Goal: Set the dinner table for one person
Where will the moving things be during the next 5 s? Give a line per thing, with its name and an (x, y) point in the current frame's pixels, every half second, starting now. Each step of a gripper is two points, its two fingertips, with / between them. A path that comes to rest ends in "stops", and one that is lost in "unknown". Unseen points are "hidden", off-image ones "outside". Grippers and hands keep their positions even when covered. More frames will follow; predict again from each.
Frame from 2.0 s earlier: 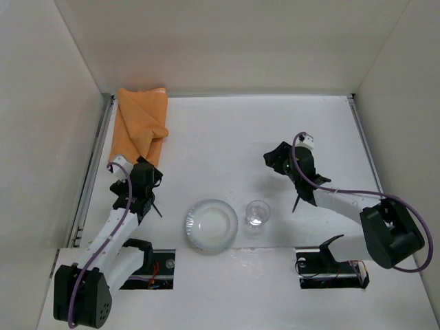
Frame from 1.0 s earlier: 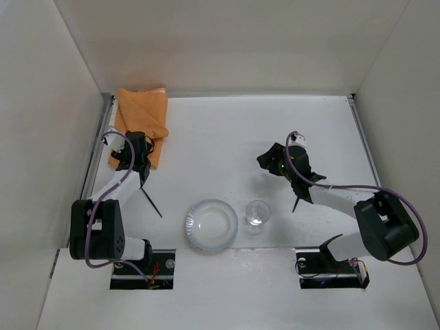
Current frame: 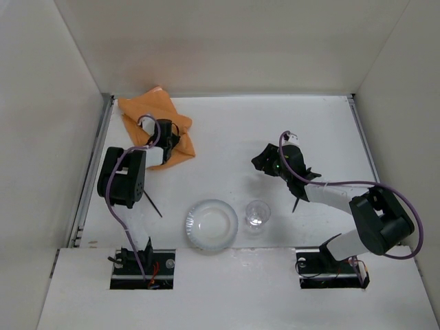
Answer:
orange cloth placemat: (156, 129) (176, 134) (177, 135) (183, 136) (206, 140) (209, 140) (209, 140) (209, 140) (210, 140) (234, 140) (233, 142)
robot's left gripper: (174, 139)/(176, 137) (198, 142)/(205, 138) (187, 121)/(201, 111) (205, 127)/(209, 125) (236, 140)/(243, 141) (207, 123)/(222, 119) (184, 168)/(198, 161) (184, 173)/(199, 166) (195, 171)/(198, 170) (194, 170)/(196, 168) (183, 170)/(185, 168)
robot's right gripper: (252, 160)/(261, 163) (252, 160)/(261, 163) (252, 160)/(261, 163) (253, 158)/(261, 161) (257, 156)/(266, 159) (258, 155)/(263, 158) (242, 143)/(249, 149) (237, 138)/(243, 146) (242, 136)/(242, 136) (298, 158)/(298, 158) (288, 164)/(289, 164)

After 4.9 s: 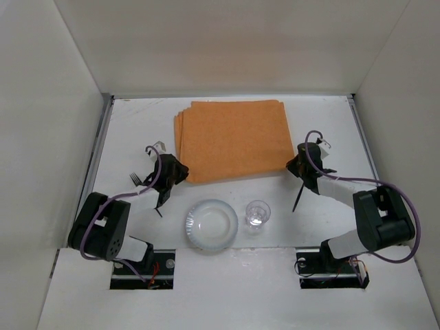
orange cloth placemat: (234, 141) (229, 151) (229, 154) stops
clear drinking glass: (257, 214) (257, 214) (257, 214) (257, 214) (257, 214) (257, 214) (255, 216) (249, 168) (266, 129) (265, 123) (266, 124)
robot's left gripper: (184, 169)/(186, 167) (176, 181)/(178, 179) (174, 183)/(177, 181) (167, 184)/(174, 180) (164, 182)/(173, 176) (168, 180)/(177, 175) (168, 180)/(177, 174) (168, 177)/(178, 171) stops
robot's right gripper: (289, 163)/(290, 164) (283, 175)/(283, 175) (282, 182)/(283, 183) (286, 179)/(293, 183) (279, 179)/(288, 182) (263, 210)/(274, 208) (265, 210)/(265, 210) (258, 168)/(258, 168) (278, 126)/(278, 126) (277, 122)/(277, 122) (274, 120)/(280, 122)

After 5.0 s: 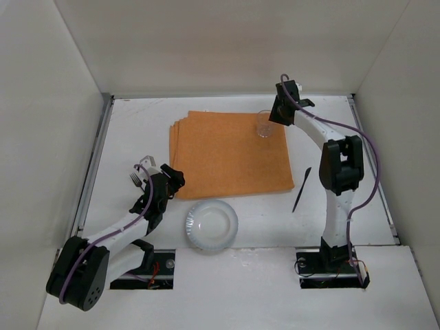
black knife: (302, 189) (302, 189) (302, 189) (302, 189) (301, 188) (302, 172) (263, 171) (254, 159) stops
robot's left gripper: (171, 178)/(181, 172) (172, 176)/(181, 171) (172, 172)/(181, 166) (168, 170)/(176, 165) (167, 171)/(176, 165) (166, 173)/(175, 167) (166, 175)/(174, 168) (166, 175)/(174, 169) (166, 175)/(174, 169) (169, 176)/(175, 172) (182, 193)/(189, 192)
robot's right gripper: (274, 120)/(280, 122) (304, 139)/(304, 139) (303, 187)/(307, 190) (298, 195)/(302, 197) (299, 194)/(299, 194) (302, 177)/(302, 177) (264, 174)/(264, 174) (255, 163)/(255, 163) (253, 162)/(253, 162) (247, 148)/(257, 148) (260, 159)/(261, 159)

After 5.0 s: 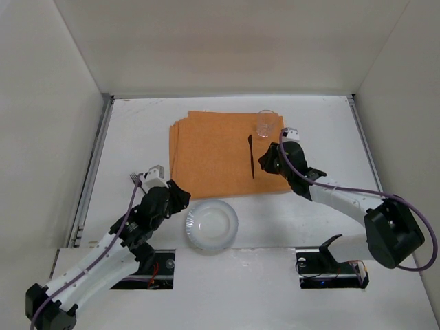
white plate: (212, 225) (212, 225) (212, 225) (218, 220) (221, 206) (220, 171) (220, 159) (222, 158) stops
robot's left gripper: (181, 196)/(188, 194) (180, 217)/(192, 213) (191, 223)/(197, 220) (201, 220)/(203, 219) (208, 209)/(210, 209) (205, 173)/(207, 172) (210, 158)/(211, 156) (209, 161)/(210, 159) (206, 160)/(212, 154) (176, 155)/(185, 149) (147, 190)/(153, 186)
robot's right gripper: (260, 159)/(262, 159) (254, 158)/(261, 159) (254, 159)/(261, 160) (260, 156)/(267, 158) (267, 154)/(274, 157) (270, 154)/(277, 157) (270, 154)/(277, 157) (270, 154)/(277, 157) (270, 154)/(277, 158) (271, 155)/(276, 157) (269, 157)/(272, 158)

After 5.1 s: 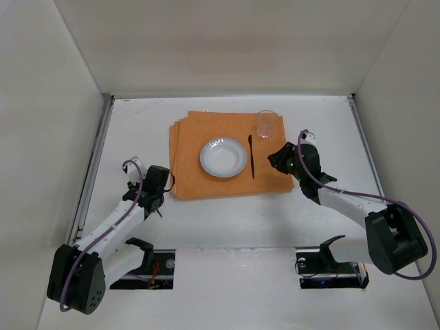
black fork: (146, 195) (146, 195) (147, 192) (167, 170) (187, 156) (191, 155) stops
robot's left gripper: (146, 193)/(151, 189) (145, 200)/(149, 197) (148, 197)/(150, 195) (173, 161)/(175, 160) (191, 153)/(193, 153) (190, 156)/(192, 156) (191, 158)/(193, 158) (182, 153)/(195, 153) (142, 185)/(163, 171) (139, 203)/(156, 185) (142, 199)/(159, 181)
robot's right gripper: (269, 156)/(272, 158) (269, 156)/(272, 157) (269, 156)/(272, 157) (269, 156)/(272, 157) (269, 156)/(272, 157) (269, 156)/(272, 158) (268, 156)/(272, 158) (268, 156)/(273, 158) (278, 153)/(280, 155) (279, 156)/(284, 159) (275, 157)/(281, 160)

